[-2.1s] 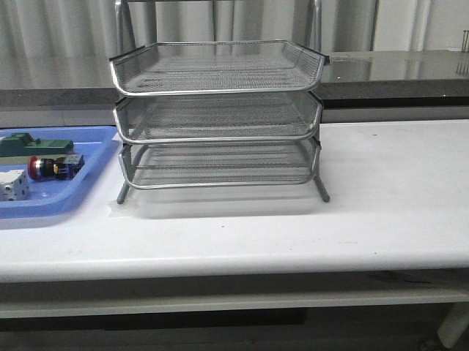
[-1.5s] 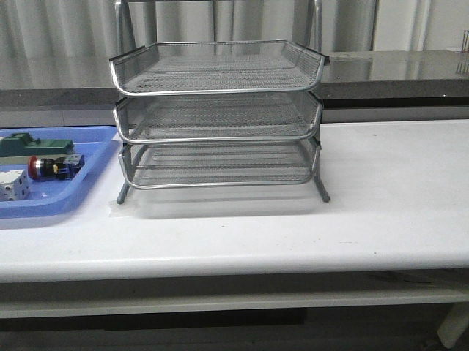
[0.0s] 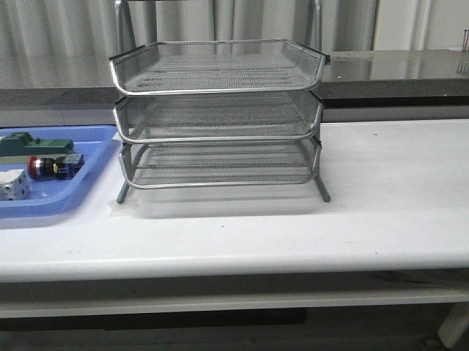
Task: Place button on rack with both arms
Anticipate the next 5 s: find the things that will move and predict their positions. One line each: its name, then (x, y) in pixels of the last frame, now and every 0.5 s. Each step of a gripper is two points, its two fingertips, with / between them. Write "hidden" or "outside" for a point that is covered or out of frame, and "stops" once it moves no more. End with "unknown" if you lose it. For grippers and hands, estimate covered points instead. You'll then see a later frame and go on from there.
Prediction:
wire mesh tray: (218, 116) (218, 116) (218, 116) (218, 116) (218, 116) (218, 116) (217, 116) (216, 116) (215, 124) (214, 138) (213, 150)
robot's right gripper: outside outside (402, 49)/(435, 78) (317, 106)/(339, 135) (291, 125)/(309, 151) (284, 128)/(299, 153) (284, 129)/(290, 141) (282, 134)/(288, 145) (286, 152)/(292, 164) (297, 178)/(305, 191) (311, 194)/(319, 209)

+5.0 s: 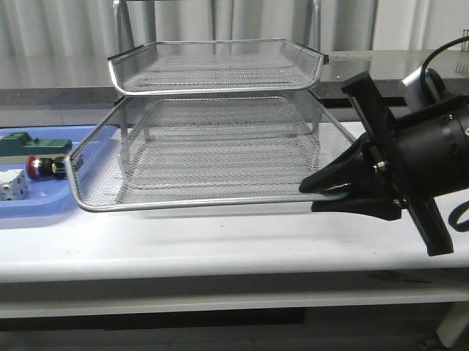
robot's right gripper: (311, 194)/(319, 209) (308, 190)/(333, 224) (312, 150)/(340, 187) (346, 166)/(383, 195) (433, 128)/outside outside outside outside stops

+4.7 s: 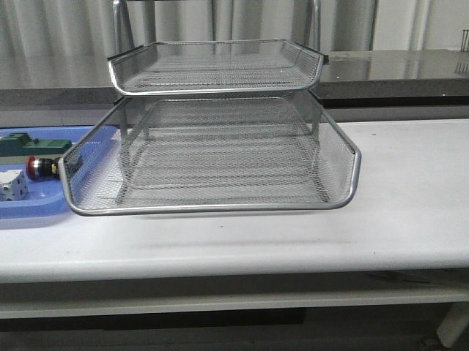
red-capped push button switch: (56, 167) (56, 167) (56, 167) (56, 167) (56, 167) (56, 167) (56, 167) (56, 167) (55, 166) (53, 160) (52, 154)
robot's left gripper: outside outside outside outside outside outside/(5, 72) (30, 87)/(55, 108) (48, 133)/(68, 152) (55, 152)/(74, 171) (60, 159)/(74, 174) (60, 157)/(68, 166)

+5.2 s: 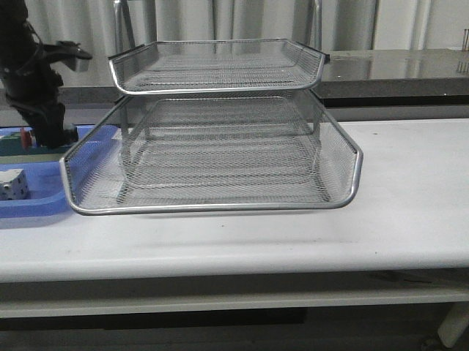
red-capped push button switch: (49, 137) (26, 53) hidden hidden (197, 53) (215, 111) (217, 127) (212, 147) (207, 156) stops
robot's left gripper: (56, 130)/(64, 138) (22, 42)/(35, 50) outside outside (208, 45)/(220, 52) (227, 100)/(239, 108) (235, 116)/(248, 124) (232, 114)/(251, 127) (220, 57)/(242, 66) outside outside

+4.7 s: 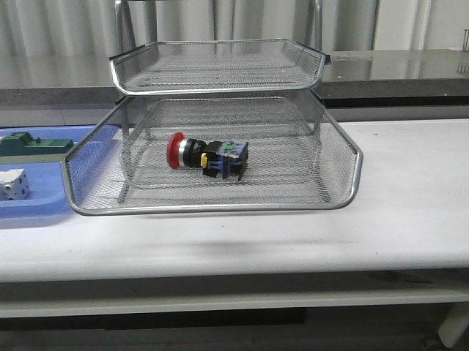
wire mesh tray: (212, 153) (212, 153) (212, 153) (212, 153) (212, 153) (212, 153) (212, 153) (212, 153) (212, 153) (214, 150) (218, 138)
red-capped push button switch: (207, 156) (207, 156) (207, 156) (207, 156) (207, 156) (207, 156) (207, 156) (207, 156) (207, 156) (209, 153) (212, 139)
robot's right gripper: outside outside outside outside outside outside outside (419, 125)/(419, 125) (293, 233)/(293, 233) (253, 263)/(253, 263) (226, 220)/(226, 220)

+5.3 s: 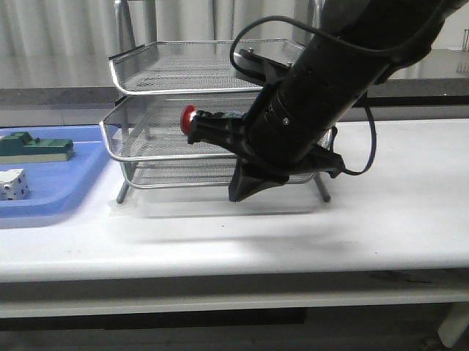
robot's right gripper: (236, 190)/(236, 190) (239, 170)/(239, 170) (248, 144)/(248, 144) (340, 112)/(340, 112) outside outside outside outside outside outside outside

